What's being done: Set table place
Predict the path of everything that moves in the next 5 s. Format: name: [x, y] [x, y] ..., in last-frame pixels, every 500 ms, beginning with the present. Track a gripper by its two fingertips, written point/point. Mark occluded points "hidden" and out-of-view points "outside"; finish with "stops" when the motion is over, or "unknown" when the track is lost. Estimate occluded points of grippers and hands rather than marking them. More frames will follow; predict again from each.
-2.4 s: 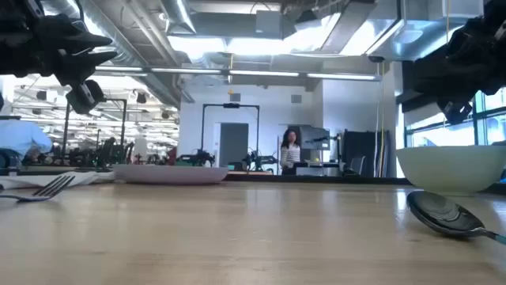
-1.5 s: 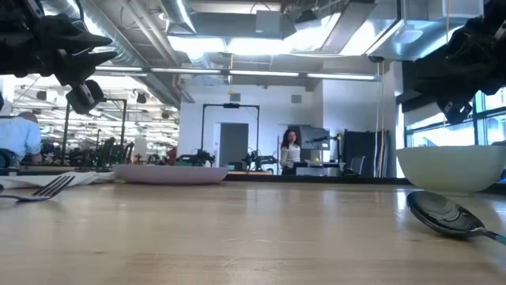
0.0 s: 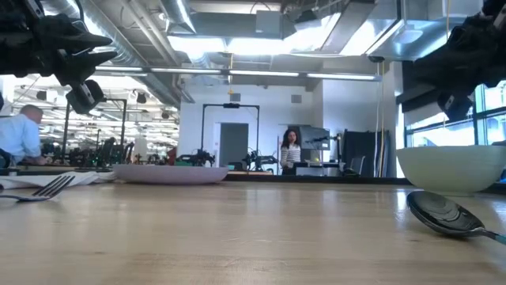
pink plate: [170, 174] [170, 174] [170, 174] [170, 174] [170, 174] [170, 174] [170, 174] [170, 174] [170, 174] [170, 173] [177, 163]
robot's left gripper: [114, 54]/[110, 44] [114, 54]/[110, 44] [136, 53]/[135, 46] [137, 55]/[136, 48] outside outside outside [190, 58]/[191, 41] [196, 146]/[201, 143] [188, 182]/[194, 183] [189, 158]/[189, 158]
robot's right gripper: [418, 63]/[413, 76] outside/[413, 7] [406, 23]/[404, 35] [397, 36]/[396, 47] [367, 20]/[368, 31] [327, 6]/[329, 19] [301, 21]/[304, 34] [289, 25]/[293, 38] [286, 18]/[289, 32] stops

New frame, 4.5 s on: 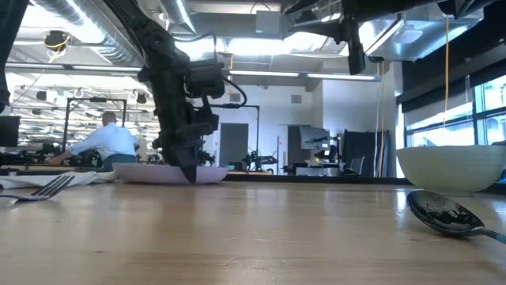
pink plate: [170, 173] [177, 163] [219, 142] [223, 161] [227, 181] stops
robot's left gripper: [188, 182]/[194, 183] [189, 158]/[189, 158] [211, 124]/[211, 124] [223, 193]/[222, 194] [261, 80]/[262, 66] [270, 34]/[273, 19] [269, 53]/[274, 41] [267, 60]/[272, 52] stops
robot's right gripper: [285, 14]/[288, 28] [285, 14]/[288, 28] [293, 2]/[296, 15] outside/[296, 8] [307, 14]/[310, 25] [412, 99]/[417, 104] [462, 120]/[469, 123] [455, 116]/[461, 120] [430, 99]/[435, 105] [413, 94]/[416, 100] [403, 81]/[407, 96]

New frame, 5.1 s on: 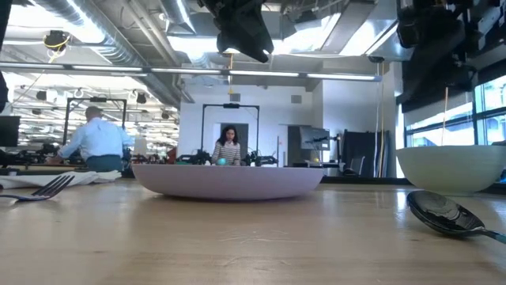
pale green bowl: [453, 170] [453, 170] [434, 145] [414, 120] [346, 53] [295, 61] [250, 120] [244, 138] [246, 142] [256, 113] [241, 138]
robot's left gripper: [267, 61]/[272, 52] [267, 61]/[272, 52] [267, 61]/[273, 52] [267, 61]/[273, 52] [286, 42]/[294, 29] [171, 86]/[174, 87] [146, 50]/[154, 51] [143, 48]/[149, 49] stops
robot's right gripper: [405, 81]/[412, 100] [472, 124]/[477, 132] [469, 160]/[473, 162] [398, 88]/[398, 88] outside [289, 37]/[289, 37] [238, 109]/[238, 109] [230, 115]/[230, 116] [236, 125]/[236, 125] [257, 97]/[257, 98] [242, 123]/[242, 123]

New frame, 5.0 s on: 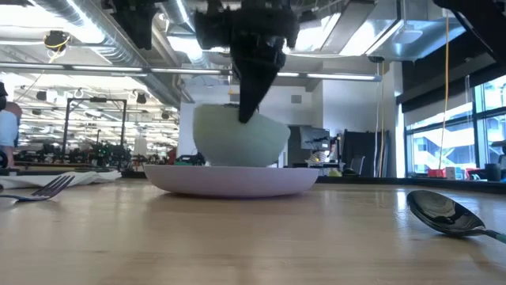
pale green bowl: [241, 138] [240, 150] stops
metal fork with green handle: [17, 191] [17, 191] [17, 191] [17, 191] [17, 191] [17, 191] [17, 191] [17, 191] [21, 191] [60, 157] [108, 158]
robot's left gripper: [142, 49]/[149, 50] [142, 49]/[149, 50] [138, 49]/[145, 50] [103, 51]/[112, 48] [45, 89]/[62, 81] outside outside/[7, 144] outside outside [69, 157]/[70, 157] [124, 155]/[124, 155]
robot's right gripper: [242, 123]/[242, 123] [246, 141]/[246, 142] [255, 66]/[258, 74] [321, 43]/[325, 48] [384, 77]/[384, 78] [386, 80]/[385, 81] [366, 78]/[367, 81] [360, 78]/[362, 81] [357, 77]/[360, 80] [352, 76]/[355, 80] [353, 76]/[356, 79]

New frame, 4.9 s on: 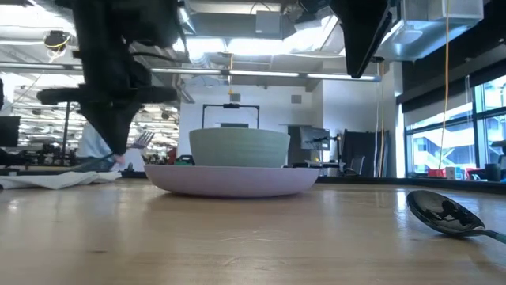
metal fork with green handle: [106, 155] [116, 168] [125, 182] [129, 187] stops
metal spoon with teal handle: [476, 226] [476, 226] [476, 226] [476, 226] [476, 226] [476, 226] [474, 226] [472, 226] [472, 226] [445, 227] [430, 202]
robot's left gripper: [120, 154]/[120, 154] [129, 174]/[130, 174] [133, 188]/[136, 188] [135, 174]/[143, 173] [161, 101]/[167, 101] [199, 41]/[202, 40] [200, 28]/[205, 26] [201, 26]/[203, 25] [201, 30]/[202, 30] [200, 37]/[202, 37] [190, 45]/[191, 45]
robot's right gripper: [352, 76]/[355, 80] [354, 75]/[357, 79] [352, 76]/[354, 80] [358, 76]/[361, 80] [467, 41]/[482, 46] outside outside outside outside [438, 280]/[454, 283] [442, 218]/[443, 218]

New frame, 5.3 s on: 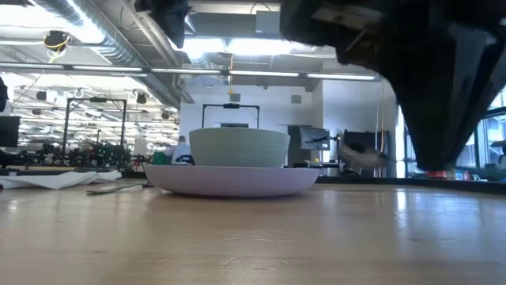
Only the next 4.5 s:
metal spoon with teal handle: [432, 163] [379, 53] [293, 51] [270, 76] [267, 123] [270, 137] [267, 140] stops
robot's left gripper: [181, 48]/[181, 48] [163, 39]/[164, 39] [143, 12]/[144, 12] [138, 7]/[138, 6] [137, 7]/[139, 6] [137, 6]/[138, 6] [137, 6]/[139, 6] outside outside [130, 9]/[130, 8]
robot's right gripper: [441, 175]/[441, 175] [366, 37]/[366, 37] [280, 58]/[280, 58] [271, 70]/[271, 70] [265, 127]/[265, 127] [264, 145]/[266, 146] [260, 115]/[263, 119] outside outside outside

